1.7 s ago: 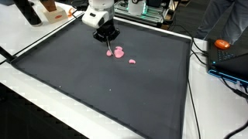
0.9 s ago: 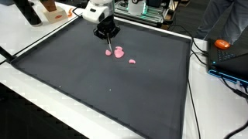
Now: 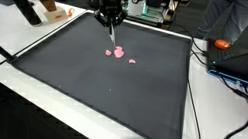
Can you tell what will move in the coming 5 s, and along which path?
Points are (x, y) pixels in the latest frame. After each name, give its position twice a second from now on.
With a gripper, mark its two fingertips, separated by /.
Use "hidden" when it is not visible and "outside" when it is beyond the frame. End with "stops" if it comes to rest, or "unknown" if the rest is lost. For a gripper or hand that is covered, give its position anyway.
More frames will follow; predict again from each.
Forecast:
white dough scraper with markers: (112, 35) (123, 32) (130, 36) (133, 44) (135, 49) (136, 52) (137, 55) (136, 55) (132, 53) (127, 52) (121, 51)
gripper: (110, 34)/(111, 34) (121, 31)/(121, 31) (128, 34)/(129, 34) (131, 42)/(132, 42) (132, 48)/(133, 48) (135, 53)/(135, 53) (135, 54)/(136, 54) (134, 53)/(135, 53) (132, 52)/(133, 52) (128, 51)/(129, 51) (121, 50)/(122, 50)

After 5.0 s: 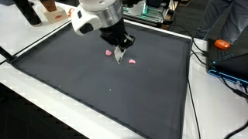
white dough scraper with markers: (121, 51) (112, 47) (107, 44) (104, 41) (103, 40) (102, 38) (102, 36) (103, 35) (104, 33) (109, 31) (116, 28)
gripper: (121, 50)/(122, 50) (112, 48)/(112, 48) (107, 46)/(107, 46) (104, 43)/(104, 43) (104, 42)/(104, 42) (102, 39)/(102, 39) (102, 38)/(102, 38) (101, 37)/(102, 37) (103, 34)/(104, 34) (107, 31)/(108, 31) (116, 28)/(117, 28)

